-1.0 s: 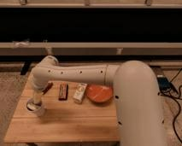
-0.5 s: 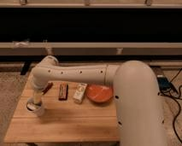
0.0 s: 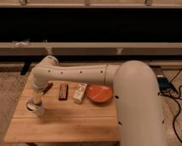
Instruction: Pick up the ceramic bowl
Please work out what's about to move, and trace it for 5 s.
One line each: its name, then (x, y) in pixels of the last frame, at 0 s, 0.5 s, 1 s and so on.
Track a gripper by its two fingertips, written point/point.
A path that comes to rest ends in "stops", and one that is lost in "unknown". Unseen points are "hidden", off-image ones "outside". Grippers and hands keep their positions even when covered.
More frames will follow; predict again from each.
robot's right gripper: (31, 85)/(37, 104) (31, 85)/(37, 104) (31, 85)/(37, 104) (32, 85)/(38, 104) (52, 82)/(58, 101) (75, 83)/(80, 102) (91, 88)/(93, 106) (98, 93)/(98, 112) (101, 100)/(100, 109) (101, 101)/(101, 106) (100, 95)/(100, 100)

